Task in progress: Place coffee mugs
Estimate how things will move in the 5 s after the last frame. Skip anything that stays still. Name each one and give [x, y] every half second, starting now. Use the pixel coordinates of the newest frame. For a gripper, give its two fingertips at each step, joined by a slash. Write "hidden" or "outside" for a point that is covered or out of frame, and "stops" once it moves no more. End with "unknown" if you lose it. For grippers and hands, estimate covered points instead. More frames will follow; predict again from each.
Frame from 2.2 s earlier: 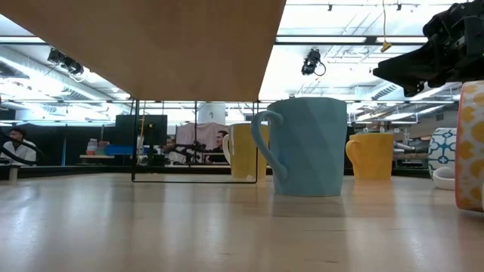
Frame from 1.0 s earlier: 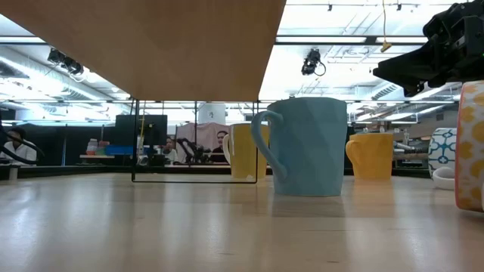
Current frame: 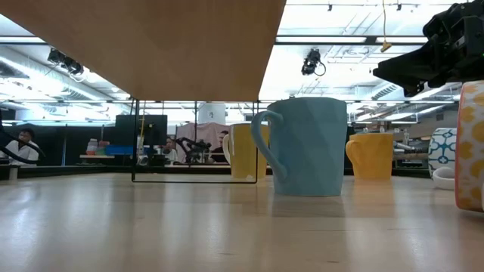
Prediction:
robot's left gripper: outside outside [132, 1]/outside [131, 0]/outside [129, 3]/outside outside outside [90, 15]/[89, 7] [92, 39]/[92, 32] stops
robot's right gripper: [376, 68]/[372, 73] [376, 68]/[372, 73] [376, 68]/[372, 73] [376, 68]/[372, 73] [376, 68]/[372, 73] [376, 68]/[372, 73] [376, 66]/[372, 71] [377, 28]/[373, 37] [333, 49]/[336, 57] [282, 85]/[287, 91] [264, 110]/[270, 114]

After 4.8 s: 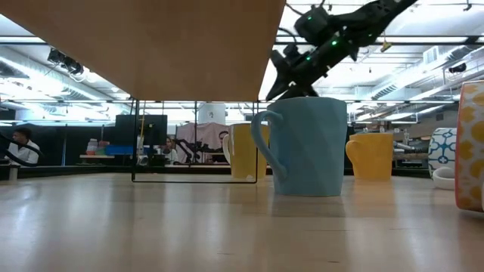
robot's right gripper: [266, 98]/[272, 103] [263, 120]/[269, 124] [261, 128]/[268, 132] [263, 129]/[268, 132] [267, 131]/[267, 132] [280, 129]/[280, 129] [304, 125]/[304, 125] [303, 123]/[303, 123] [300, 121]/[300, 122] [300, 122]/[300, 122] [284, 98]/[285, 99]

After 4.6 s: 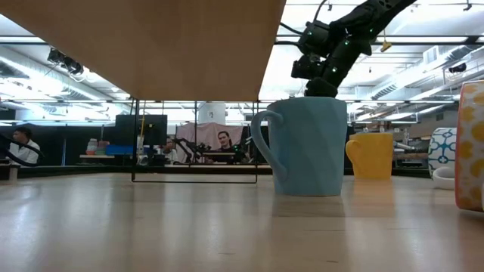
robot's right gripper: [297, 121]/[298, 121] [284, 90]/[286, 92] [318, 96]/[327, 99] [328, 107]/[339, 110] [324, 118]/[335, 122] [329, 125]/[336, 127] [331, 125]/[332, 125] [325, 122]/[325, 122] [313, 118]/[313, 120] [312, 117]/[313, 121] [298, 89]/[300, 96]

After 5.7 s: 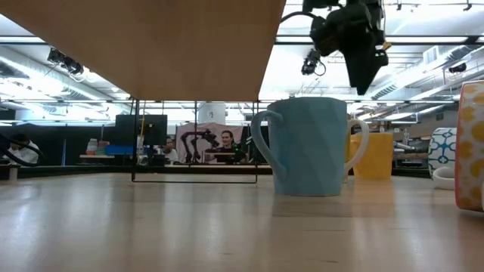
yellow mug with white handle: [330, 148] [330, 148] [330, 148] [328, 144] [326, 140] [324, 113] [324, 54] [335, 11] hidden hidden hidden
robot's right gripper: [354, 87]/[361, 93] [353, 107]/[360, 110] [347, 124]/[355, 126] [347, 131]/[354, 132] [349, 132]/[352, 132] [342, 99]/[345, 101] [349, 32]/[352, 36] outside outside outside outside

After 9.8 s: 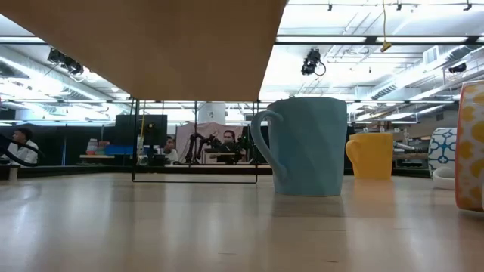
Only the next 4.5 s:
solid golden yellow mug: [371, 156] [371, 156] [371, 156] [371, 156] [371, 156] [371, 156] [371, 156] [371, 156] [371, 156] [376, 133]
robot's right gripper: outside [334, 17]/[331, 23] [360, 72]/[360, 74] [352, 105]/[351, 106] [356, 115]/[356, 116] [371, 132]/[370, 132] [370, 142]/[370, 141] [370, 142]/[370, 141] [368, 141]/[368, 141] [373, 113]/[373, 113]

